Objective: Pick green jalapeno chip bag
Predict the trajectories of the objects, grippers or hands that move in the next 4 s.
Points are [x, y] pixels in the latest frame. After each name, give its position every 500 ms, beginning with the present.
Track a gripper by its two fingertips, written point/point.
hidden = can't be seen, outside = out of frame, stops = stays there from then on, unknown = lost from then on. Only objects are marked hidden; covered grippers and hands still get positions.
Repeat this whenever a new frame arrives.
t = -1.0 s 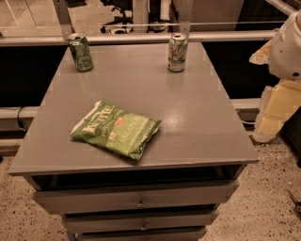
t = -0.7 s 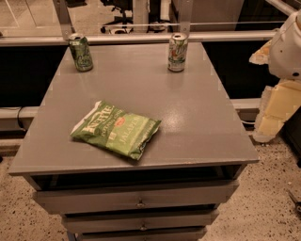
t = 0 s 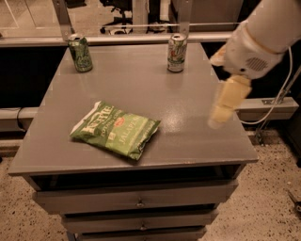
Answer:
green jalapeno chip bag: [116, 130] [116, 130] [116, 130] [116, 130] [116, 130] [116, 134] [120, 127] [132, 100] [145, 74]
robot gripper: [213, 126]/[211, 61] [179, 125]/[179, 68] [153, 131]/[154, 79] [130, 140]/[133, 92] [115, 145]/[121, 106] [114, 138]/[118, 117] [120, 125]/[123, 116] [134, 98]/[138, 90] [148, 71]/[153, 64]

